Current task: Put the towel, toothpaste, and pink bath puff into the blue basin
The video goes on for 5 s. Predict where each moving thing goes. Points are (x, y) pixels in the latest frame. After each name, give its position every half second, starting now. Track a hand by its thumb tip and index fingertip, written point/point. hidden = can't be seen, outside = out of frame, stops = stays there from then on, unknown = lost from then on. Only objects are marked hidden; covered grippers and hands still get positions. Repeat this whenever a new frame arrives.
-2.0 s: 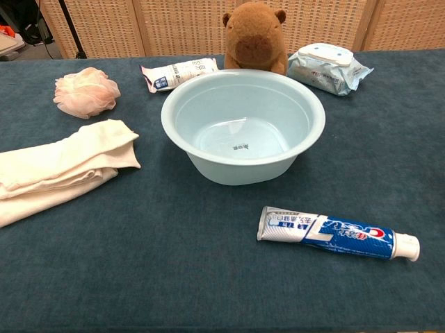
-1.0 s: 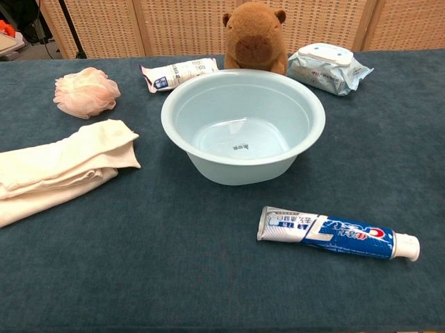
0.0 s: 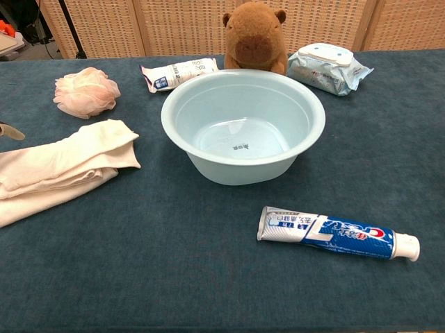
cream folded towel: (59, 169) (59, 169) (60, 168) (60, 166) (60, 162) (63, 111) (127, 53) (196, 59) (225, 118) stops
left robot hand: (0, 198)/(24, 137) (23, 196)/(52, 136) (40, 198)/(69, 139) (42, 196)/(65, 144) (39, 181)/(58, 141) (33, 130)/(51, 78) (108, 70)/(132, 22) (178, 70)/(203, 25) (192, 91)/(219, 34) (118, 98)/(148, 27) (6, 128)/(35, 46)

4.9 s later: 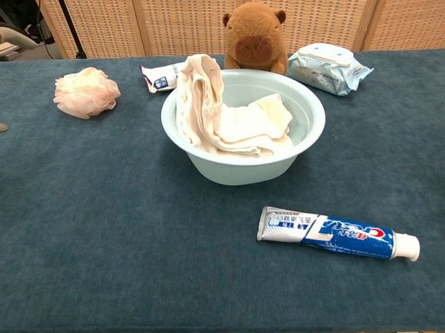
blue Crest toothpaste tube: (335, 234) (335, 234) (335, 234) (335, 234) (335, 234) (335, 234) (335, 234) (335, 234) (337, 234) (342, 233) (358, 219)
right robot hand: outside outside (444, 222)/(407, 124) (408, 269)/(362, 164) (397, 277)/(351, 174) (378, 280)/(335, 183) (370, 276)/(334, 206) (362, 265)/(336, 215) (362, 259)/(344, 220) (368, 255)/(353, 220) (382, 240)/(368, 206)

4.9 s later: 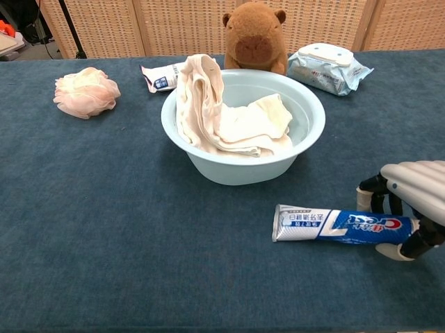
blue Crest toothpaste tube: (353, 226) (379, 192) (392, 178) (401, 153) (406, 131) (407, 110) (394, 75) (366, 44) (337, 47) (293, 110) (263, 146)
right robot hand: (377, 248)/(363, 213) (403, 207)/(389, 178) (413, 191)/(400, 162) (425, 163)/(410, 135) (428, 136)/(414, 110) (428, 114)/(414, 87) (413, 81)/(398, 49) (384, 46)/(369, 12) (353, 51)/(335, 15) (336, 76)/(305, 29) (344, 82)/(305, 29)

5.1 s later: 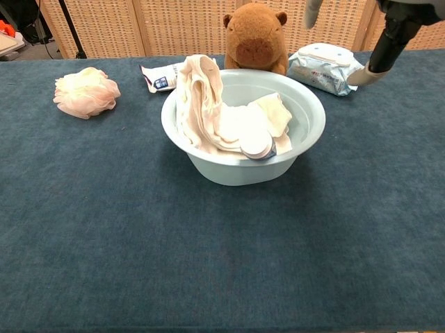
pink bath puff: (86, 93) (86, 93) (86, 93) (86, 93) (86, 93) (86, 93) (86, 93) (86, 92) (85, 78) (100, 22) (177, 3)
left robot hand: outside outside outside outside outside (11, 78)/(35, 26) (61, 97)/(86, 55) (76, 107)/(100, 70) (82, 94)/(98, 62) (94, 37)/(112, 12) (163, 11)/(187, 0)
right robot hand: (348, 81)/(309, 27) (414, 71)/(381, 11) outside outside outside outside outside outside outside outside outside

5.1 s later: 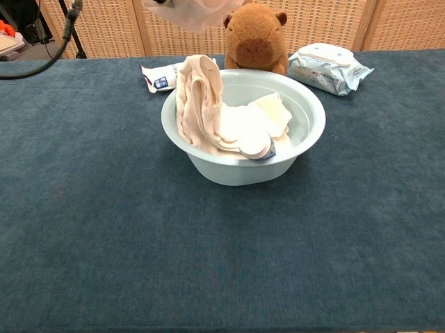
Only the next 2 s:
pink bath puff: (195, 2) (249, 79) (280, 115) stops
left robot hand: (179, 8)/(205, 0) (189, 51)/(226, 9) (145, 64)/(181, 2) (35, 77)/(66, 0) outside

